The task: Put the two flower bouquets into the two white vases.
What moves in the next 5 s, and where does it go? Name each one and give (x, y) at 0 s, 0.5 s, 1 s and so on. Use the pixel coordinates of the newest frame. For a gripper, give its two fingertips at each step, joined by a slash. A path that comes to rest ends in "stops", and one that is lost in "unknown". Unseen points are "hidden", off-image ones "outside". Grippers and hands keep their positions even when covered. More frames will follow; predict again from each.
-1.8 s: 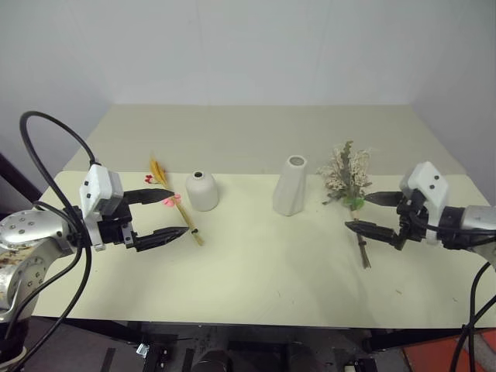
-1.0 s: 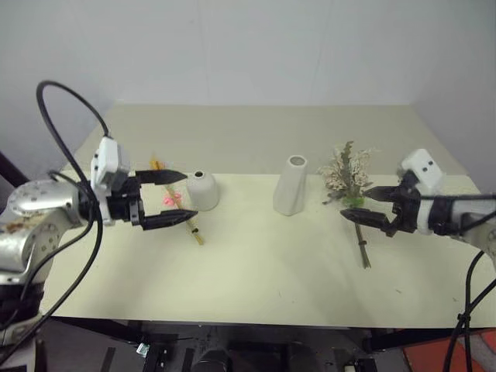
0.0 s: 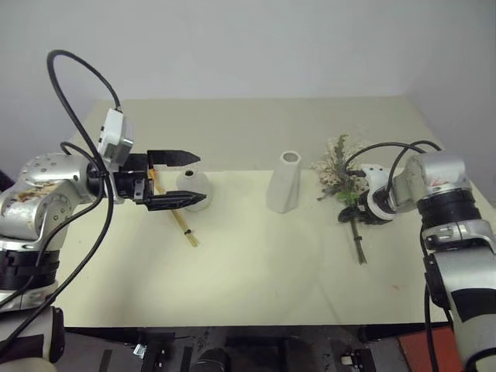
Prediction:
white dried flower bouquet: (344, 188) (346, 184) (387, 53) (326, 19) (316, 31) (305, 43) (297, 57) (290, 81) (283, 105) (288, 107) (293, 108)
left gripper: (201, 159)/(207, 196) (199, 160)/(205, 198) (192, 147)/(202, 179) (190, 147)/(203, 176) (189, 148)/(202, 177) (188, 149)/(202, 177) (186, 151)/(200, 178) (178, 156)/(194, 182) (170, 162)/(188, 186) (157, 191)/(165, 198) (166, 203)/(170, 209)
right gripper: (348, 209)/(339, 219) (350, 208)/(346, 212) (354, 106)/(350, 110) (304, 71)/(299, 74) (295, 85)/(291, 88) (287, 100)/(282, 102) (284, 112)/(277, 115) (295, 127)/(277, 134) (305, 143)/(276, 153) (307, 169)/(294, 197) (309, 175)/(301, 209)

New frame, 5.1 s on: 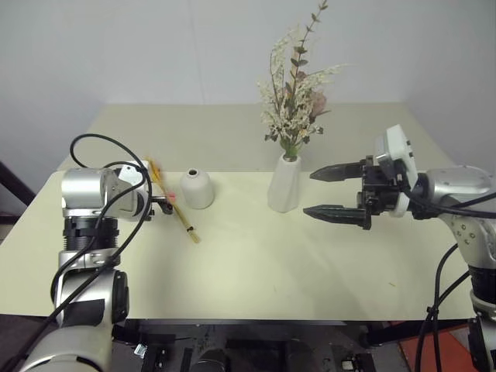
yellow wheat bouquet with pink flower: (170, 198) (176, 196) (179, 195) (181, 194) (176, 193) (149, 197) (128, 94) (154, 32) (187, 54) (194, 71) (195, 82)
left gripper: (168, 204)/(172, 211) (181, 202)/(186, 209) (182, 201)/(187, 207) (191, 188)/(197, 198) (191, 205)/(199, 212) (151, 218)/(156, 221) (145, 142)/(148, 144) (171, 89)/(175, 91) (194, 108)/(199, 110) (198, 123)/(202, 125) (197, 133)/(201, 135)
right gripper: (309, 176)/(302, 210) (310, 173)/(303, 207) (309, 171)/(301, 207) (311, 177)/(304, 211) (313, 176)/(305, 209) (313, 178)/(305, 211) (310, 178)/(300, 208) (308, 175)/(294, 204) stops

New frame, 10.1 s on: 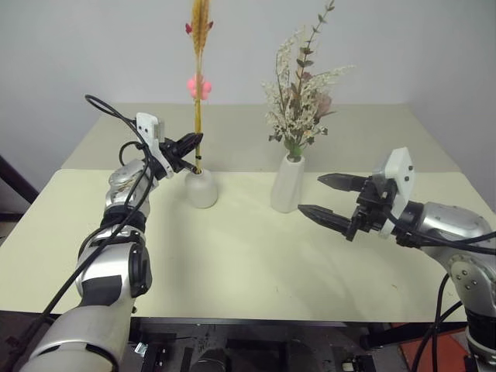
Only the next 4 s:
yellow wheat bouquet with pink flower: (198, 88) (198, 88) (198, 88) (196, 85) (196, 109) (196, 111) (195, 120) stops
left gripper: (199, 133)/(204, 135) (198, 133)/(203, 135) (198, 133)/(203, 135) (198, 135)/(202, 137) (198, 157)/(202, 160) (196, 161)/(202, 164) (181, 176)/(197, 184) (160, 181)/(181, 199) (159, 179)/(179, 203)
right gripper: (317, 178)/(298, 206) (317, 179)/(297, 207) (316, 178)/(296, 206) (316, 183)/(296, 210) (315, 183)/(295, 210) (315, 183)/(295, 210) (315, 184)/(295, 212) (320, 190)/(301, 217) (327, 197)/(309, 222)

